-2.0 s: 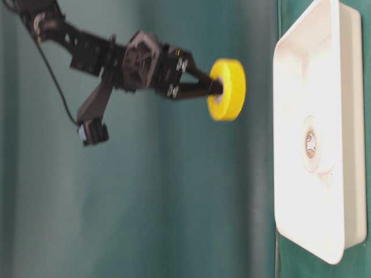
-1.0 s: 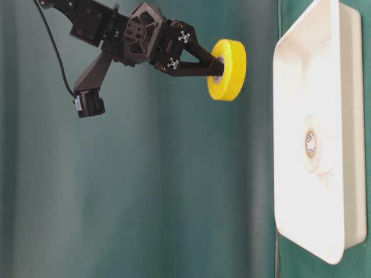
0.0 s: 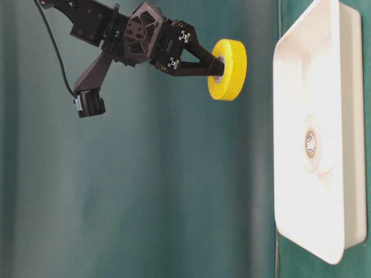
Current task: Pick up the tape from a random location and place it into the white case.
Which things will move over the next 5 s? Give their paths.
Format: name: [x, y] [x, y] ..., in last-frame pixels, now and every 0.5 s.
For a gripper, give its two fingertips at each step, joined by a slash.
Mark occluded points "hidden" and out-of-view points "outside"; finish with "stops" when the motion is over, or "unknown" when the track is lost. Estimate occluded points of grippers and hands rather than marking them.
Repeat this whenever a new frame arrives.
yellow tape roll: [227, 69] [232, 70] [263, 73] [301, 77] [324, 77] stops
right gripper: [230, 72]/[230, 68] [234, 73]/[234, 69] [265, 76]/[265, 72] [303, 79]/[303, 75] [315, 78]/[314, 76] [306, 72]/[306, 70] [233, 67]/[233, 64] [208, 67]/[208, 65] [207, 80]/[206, 79] [201, 94]/[195, 95] [174, 53]/[165, 56]

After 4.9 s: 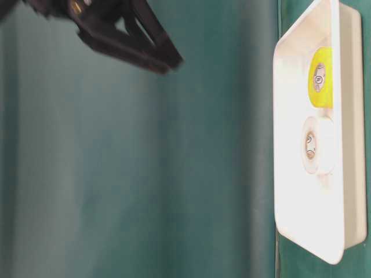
right gripper: [181, 63]/[172, 67] [140, 1]/[133, 2] outside outside outside outside outside outside outside outside outside
left gripper: outside outside outside outside outside outside outside [224, 245]/[217, 240] [234, 155]/[222, 144] [242, 52]/[236, 49] [246, 9]/[240, 9]

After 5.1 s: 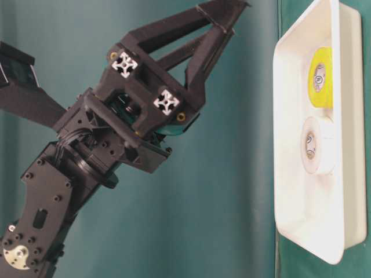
left gripper: [246, 2]/[241, 2] [249, 10]/[245, 8] [245, 4]/[243, 7] [246, 3]/[245, 7] [250, 8]/[247, 10] [255, 12]/[251, 10] [258, 13]/[253, 10] [268, 15]/[264, 12] [316, 22]/[310, 20] [345, 27]/[339, 25] outside

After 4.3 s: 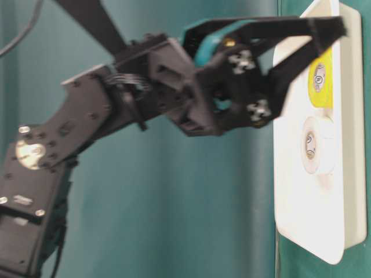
black tape roll: hidden hidden hidden hidden hidden hidden hidden hidden [278, 30] [230, 30] [190, 28]
left gripper: [345, 27]/[339, 25] outside outside outside outside outside outside outside [306, 33]/[294, 31] [254, 31]/[243, 29] [212, 27]/[203, 25]

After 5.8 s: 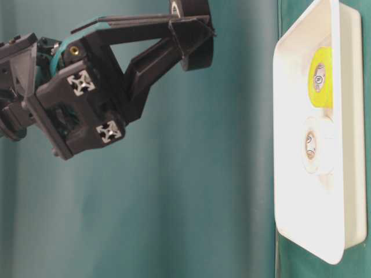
black tape roll: [192, 28] [199, 36] [210, 124] [210, 222] [206, 219] [202, 214] [187, 200] [182, 192] [184, 193] [202, 191] [261, 184]
left gripper: [214, 27]/[205, 25] [221, 38]/[212, 35] [230, 134]/[221, 127] [227, 236]/[219, 221] [221, 228]/[214, 217] [216, 219]/[209, 213] [197, 198]/[192, 196] [192, 188]/[187, 188] [194, 189]/[189, 189] [213, 188]/[208, 187] [275, 179]/[270, 179]

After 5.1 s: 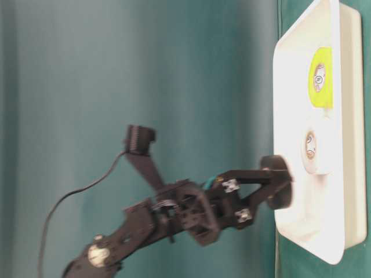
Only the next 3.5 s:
black tape roll: [276, 182] [292, 186] [308, 189] [314, 190] stops
left gripper: [291, 177]/[286, 177] [311, 180]/[305, 179] [332, 184]/[325, 182] [316, 185]/[310, 183] [277, 184]/[272, 183] [252, 183]/[246, 181] [250, 180]/[238, 176] [249, 178]/[231, 173]

